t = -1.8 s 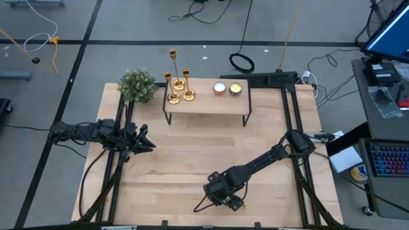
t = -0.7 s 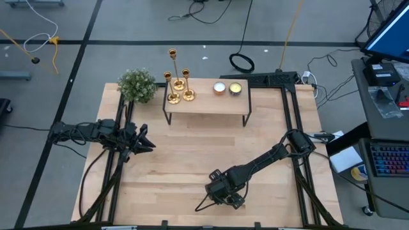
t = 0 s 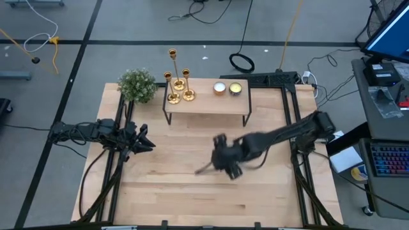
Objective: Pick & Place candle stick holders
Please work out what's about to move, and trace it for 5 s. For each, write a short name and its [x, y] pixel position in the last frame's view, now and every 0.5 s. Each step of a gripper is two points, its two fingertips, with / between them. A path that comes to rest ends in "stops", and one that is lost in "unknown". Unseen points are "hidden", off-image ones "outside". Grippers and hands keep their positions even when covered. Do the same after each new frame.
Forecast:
small gray-green tin candle: hidden [226, 107] [227, 103] hidden hidden hidden hidden hidden hidden hidden [229, 99]
robot's right gripper: [221, 166]/[216, 154] [221, 111]/[222, 98] [227, 109]/[229, 97] [227, 109]/[229, 97] [227, 108]/[229, 96] [226, 109]/[228, 97] [226, 109]/[228, 98] [227, 108]/[229, 95] [226, 106]/[228, 92] [226, 109]/[228, 94] [246, 121]/[250, 107]

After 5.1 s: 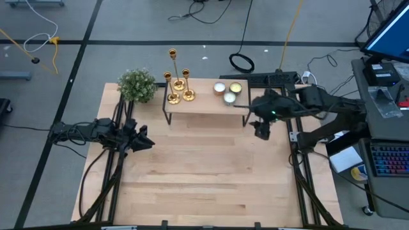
robot's right gripper: [249, 123]/[253, 110] [254, 125]/[254, 124] [264, 128]/[264, 128] [264, 135]/[264, 135] [258, 137]/[258, 137] [261, 134]/[261, 134] [256, 138]/[256, 138] stops

